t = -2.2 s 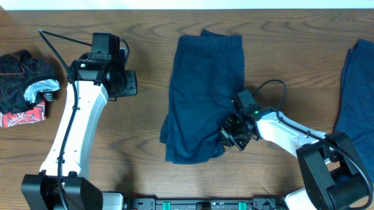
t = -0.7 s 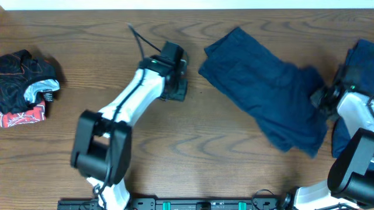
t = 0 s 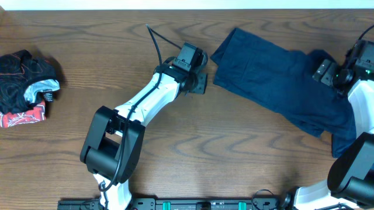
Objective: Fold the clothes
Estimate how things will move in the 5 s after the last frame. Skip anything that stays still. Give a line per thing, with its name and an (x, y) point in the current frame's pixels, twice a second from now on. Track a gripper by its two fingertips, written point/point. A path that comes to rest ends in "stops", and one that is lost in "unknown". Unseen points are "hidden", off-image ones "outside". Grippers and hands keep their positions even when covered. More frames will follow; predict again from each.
navy blue shorts: (285, 84) (285, 84) (285, 84) (285, 84) (285, 84) (285, 84) (280, 89) (270, 95) (261, 101) (253, 104) (238, 113)
robot's left gripper: (194, 81)/(205, 83) (202, 78)/(215, 78) (205, 60)/(219, 60) (209, 59)/(222, 56) (210, 56)/(222, 54) (214, 56)/(214, 56) (204, 71)/(204, 71) (194, 95)/(194, 95) (186, 106)/(186, 106) (178, 116)/(179, 116) (161, 136)/(162, 136)
robot's right gripper: (320, 72)/(347, 86) (281, 45)/(311, 53) (289, 47)/(322, 55) (283, 56)/(314, 64) (281, 62)/(311, 69) (279, 71)/(309, 77) (282, 79)/(314, 88) (277, 74)/(307, 84) (275, 74)/(306, 82) (275, 74)/(306, 82) (264, 77)/(295, 82)

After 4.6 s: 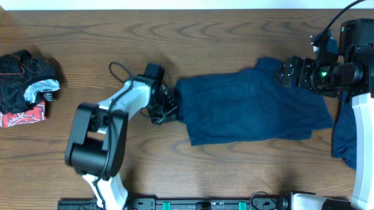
navy blue shorts: (251, 105) (234, 115) (234, 115) (234, 115) (235, 115) (236, 114) stops
robot's left gripper: (175, 121)/(176, 121) (156, 139)/(160, 136) (145, 140)/(153, 135) (148, 131)/(158, 126) (163, 128)/(172, 125) (165, 128)/(177, 124) (169, 128)/(181, 125) (172, 131)/(185, 129) (168, 131)/(181, 129) (175, 129)/(175, 129) (174, 123)/(175, 123)
robot's right gripper: (275, 74)/(306, 82) (262, 77)/(292, 82) (258, 76)/(289, 79) (258, 74)/(289, 77) (258, 75)/(289, 78) (258, 75)/(289, 78) (258, 75)/(289, 78) (258, 76)/(289, 79) (258, 76)/(289, 80) (254, 78)/(285, 80) (254, 78)/(285, 81)

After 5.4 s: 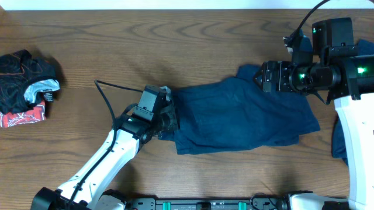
navy blue shorts: (237, 113) (236, 109) (230, 107) (228, 107) (229, 109) (233, 109) (233, 109) (232, 108) (230, 108) (228, 108) (218, 105)
robot's left gripper: (176, 117)/(177, 117) (177, 89)/(178, 89) (175, 68)/(176, 68) (154, 84)/(176, 81) (163, 93)/(183, 91) (166, 120)/(186, 118) (160, 137)/(180, 135) (169, 130)/(183, 129) (183, 115)/(183, 115) (173, 79)/(174, 79) (150, 57)/(151, 57)
robot's right gripper: (254, 78)/(285, 81) (255, 79)/(286, 81) (256, 79)/(287, 81) (257, 83)/(288, 86) (258, 84)/(290, 86) (258, 85)/(290, 87) (258, 88)/(290, 90) stops

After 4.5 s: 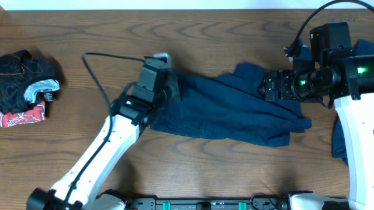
navy blue shorts: (228, 108) (218, 105) (208, 101) (204, 100) (205, 100) (206, 100) (206, 103) (203, 108) (202, 111) stops
robot's left gripper: (173, 79)/(174, 79) (150, 57)/(151, 57) (150, 71)/(150, 71) (131, 80)/(156, 77) (153, 95)/(169, 93) (168, 68)/(170, 68) (171, 87)/(171, 87) (162, 117)/(163, 116) (160, 98)/(161, 98) (158, 103)/(159, 103) (158, 103)/(159, 103)
robot's right gripper: (259, 89)/(291, 92) (259, 90)/(291, 92) (259, 97)/(292, 99) (260, 100)/(293, 103) (261, 100)/(293, 102) (261, 101)/(293, 103) (261, 106)/(294, 107) (261, 102)/(293, 104) (257, 94)/(288, 96) (263, 91)/(286, 101) (252, 97)/(268, 110)

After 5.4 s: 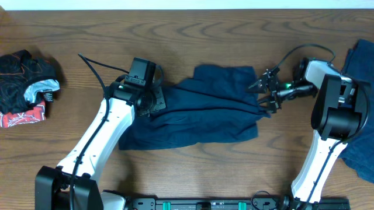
navy blue shorts: (196, 110) (189, 111) (189, 111) (186, 111) (183, 111) (196, 107) (221, 98) (247, 89) (239, 88) (222, 85) (206, 85)
robot's left gripper: (157, 103)/(157, 102) (157, 101)/(157, 101) (157, 99)/(158, 98) (157, 96)/(159, 95) (157, 96)/(160, 95) (156, 98)/(159, 98) (156, 98)/(159, 98) (156, 98)/(159, 98) (156, 98)/(159, 98) (156, 99)/(159, 99) (153, 95)/(154, 95)
robot's right gripper: (244, 91)/(251, 107) (244, 89)/(250, 105) (267, 85)/(272, 105) (227, 93)/(239, 104) (229, 105)/(230, 105) (248, 98)/(248, 98) (308, 93)/(308, 93) (295, 68)/(295, 68) (255, 64)/(255, 64) (223, 54)/(223, 54) (208, 64)/(208, 64)

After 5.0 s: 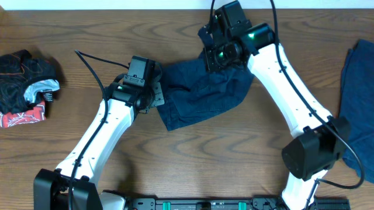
navy blue shorts: (206, 85) (210, 83) (221, 87) (227, 92) (230, 97) (235, 101) (234, 101) (234, 101) stops
robot's left gripper: (153, 95)/(154, 95) (159, 97)/(160, 97) (175, 100)/(176, 100) (176, 105)/(177, 105) (177, 105)/(177, 105) (176, 106)/(177, 106) (176, 107)/(177, 107) (176, 107)/(177, 107) stops
robot's right gripper: (208, 64)/(208, 64) (230, 66)/(230, 66) (260, 59)/(260, 59) (278, 67)/(278, 67) (285, 82)/(285, 82) (288, 88)/(317, 98) (279, 100)/(302, 113) (283, 102)/(304, 118) (297, 98)/(317, 116) (284, 101)/(300, 117) (260, 102)/(267, 108)

